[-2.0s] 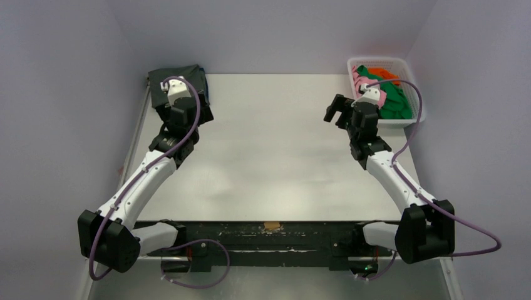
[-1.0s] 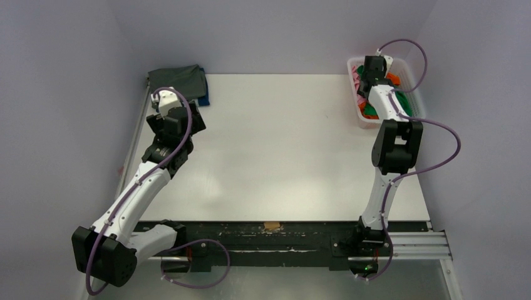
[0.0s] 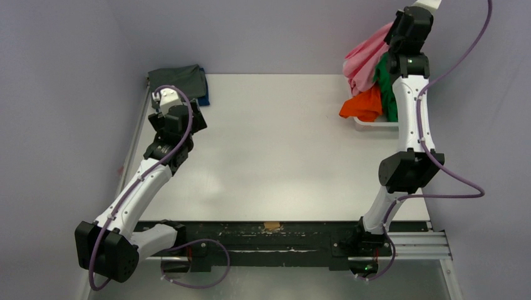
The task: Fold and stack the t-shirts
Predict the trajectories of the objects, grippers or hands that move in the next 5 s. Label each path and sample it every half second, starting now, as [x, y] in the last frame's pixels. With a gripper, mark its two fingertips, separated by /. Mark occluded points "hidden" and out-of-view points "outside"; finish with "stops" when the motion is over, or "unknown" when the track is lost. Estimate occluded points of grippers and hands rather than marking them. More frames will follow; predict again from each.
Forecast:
pink t-shirt: [368, 60] [368, 71] [369, 87] [387, 99] [387, 99] [372, 72] [369, 53] [305, 61] [269, 143] [270, 148] [272, 148]
green t-shirt: [389, 89] [388, 94] [388, 100] [390, 97] stops
robot's left gripper: [169, 126]/[193, 116] [170, 126]/[194, 116] [170, 128]/[194, 118] [171, 129]/[195, 119] [171, 130]/[195, 120] [169, 129]/[193, 119] [168, 129]/[192, 118] [168, 130]/[191, 118] [170, 135]/[192, 122] [196, 155]/[217, 145] [214, 162]/[230, 152]
robot's right gripper: [399, 26]/[399, 26] [405, 45]/[406, 45] [384, 68]/[408, 77] [345, 78]/[366, 76] [367, 70]/[367, 70] [399, 9]/[399, 9] outside [290, 8]/[290, 8] [321, 86]/[332, 89] [300, 128]/[318, 127] [288, 163]/[304, 158]

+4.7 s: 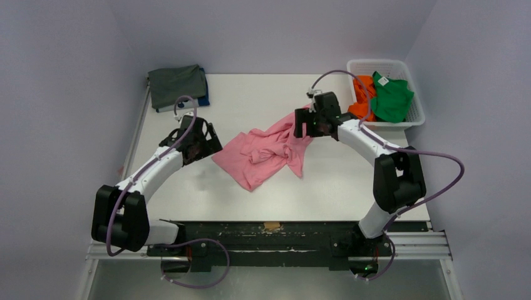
pink t-shirt: [270, 148] [273, 148] [274, 148] [272, 142] [271, 115] [267, 95] [259, 98] [264, 61] [266, 82] [266, 131] [265, 132]
robot's left gripper: [197, 157]/[218, 147] [215, 161]/[231, 151] [238, 153]/[238, 153] [225, 147]/[225, 147] [191, 97]/[191, 97] [124, 62]/[124, 62] [113, 8]/[113, 8] outside [173, 77]/[173, 77] [192, 158]/[196, 156] [200, 142]/[220, 131]
robot's right gripper: [296, 133]/[314, 132] [288, 164]/[304, 159] [291, 170]/[299, 167] [314, 141]/[314, 141] [353, 85]/[353, 85] [407, 29]/[407, 29] outside outside [352, 74]/[352, 74] [334, 171]/[340, 173] [315, 128]/[336, 132]

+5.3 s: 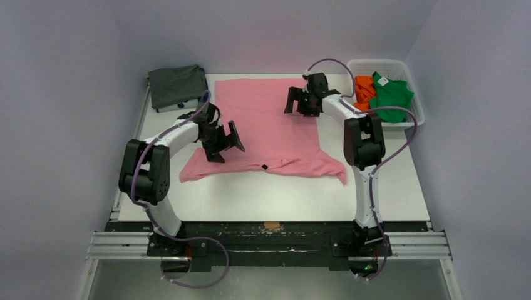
pink t-shirt: [265, 132] [275, 135] [280, 142] [279, 140] [279, 140] [279, 140] [280, 138] [282, 136] [282, 135] [282, 134] [276, 122]
robot's left gripper: [226, 160]/[244, 150] [235, 138]/[250, 125] [270, 104]/[281, 92] [233, 88]/[250, 78] [211, 176]/[231, 169] [214, 203]/[227, 199] [227, 198]/[227, 198] [240, 181]/[240, 181] [242, 174]/[242, 174] [240, 172]/[240, 172] [213, 99]/[213, 99]
robot's right gripper: [285, 111]/[303, 113] [288, 140]/[307, 140] [254, 173]/[265, 164] [292, 130]/[311, 131] [310, 124]/[330, 130] [310, 126]/[329, 131] [311, 127]/[331, 133] [323, 140]/[342, 145] [315, 173]/[326, 175] [319, 174]/[319, 174] [334, 84]/[334, 84]

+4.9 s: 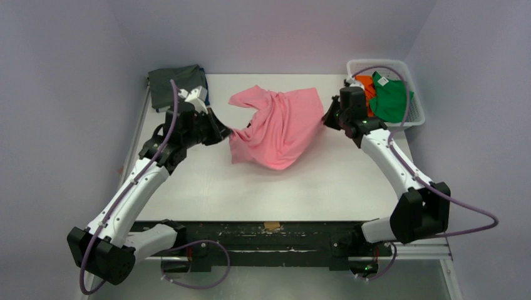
pink t-shirt: [277, 127] [271, 102] [248, 111] [256, 165] [265, 173] [270, 170] [268, 164] stops
robot's left gripper: [230, 131]/[230, 131] [175, 74]/[175, 74] [102, 61]/[102, 61] [81, 71]/[81, 71] [185, 70]/[185, 70] [216, 97]/[216, 97] [210, 86]/[230, 82] [220, 108]/[237, 102] [232, 121]/[239, 115] [237, 116]/[240, 113] [240, 103]/[240, 103]
robot's right gripper: [323, 118]/[323, 118] [359, 49]/[359, 49] [405, 39]/[405, 39] [430, 71]/[430, 71] [368, 102]/[368, 102] [340, 117]/[340, 117] [332, 93]/[346, 98] [306, 121]/[319, 124] [302, 132]/[314, 134] stops

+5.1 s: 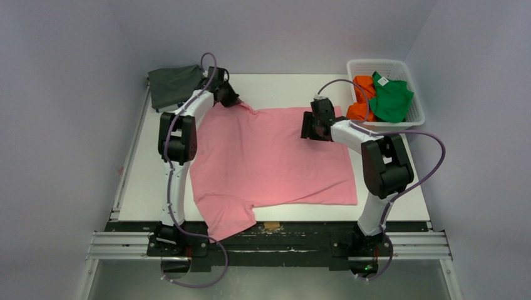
pink t-shirt: [268, 161] [268, 160] [268, 158] [268, 157] [272, 148] [274, 140] [275, 133] stops
robot's left gripper: [241, 100]/[241, 100] [248, 90]/[261, 82] [232, 85]/[250, 77] [223, 145]/[242, 137] [229, 129]/[247, 119] [238, 108]/[250, 94] [225, 93]/[240, 82] [218, 171]/[239, 165] [219, 196]/[229, 193] [226, 197]/[226, 197] [224, 203]/[224, 203]
robot's right gripper: [304, 135]/[316, 136] [305, 133]/[316, 134] [305, 131]/[318, 133] [309, 134]/[325, 138] [309, 118]/[325, 124] [310, 103]/[325, 110] [314, 106]/[331, 113] [326, 134]/[344, 143] [331, 130]/[348, 139] [333, 133]/[349, 142] [351, 153]/[364, 164]

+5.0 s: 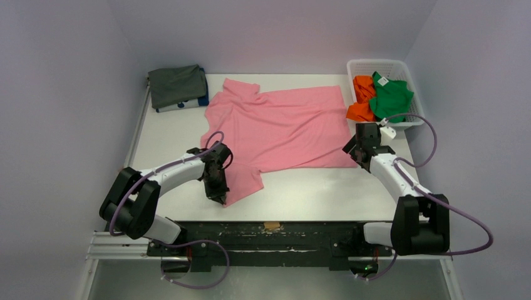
pink t-shirt: [275, 134] [274, 135] [272, 137] [275, 147] [275, 145] [275, 136] [276, 134] stops
robot's left gripper: [224, 202]/[224, 202] [226, 203]/[226, 203] [226, 203]/[226, 203] [221, 217]/[221, 217] [233, 200]/[233, 200] [234, 160]/[234, 160] [230, 131]/[230, 131] [225, 123]/[225, 123] [222, 112]/[230, 108] [212, 124]/[230, 114] [225, 144]/[241, 133]
robot's right gripper: [350, 150]/[364, 162] [348, 163]/[355, 168] [350, 163]/[350, 163] [356, 184]/[356, 184] [348, 170]/[348, 170] [346, 152]/[346, 152] [350, 143]/[350, 143] [351, 137]/[351, 137] [348, 135]/[353, 137] [344, 129]/[361, 137] [310, 140]/[328, 144]

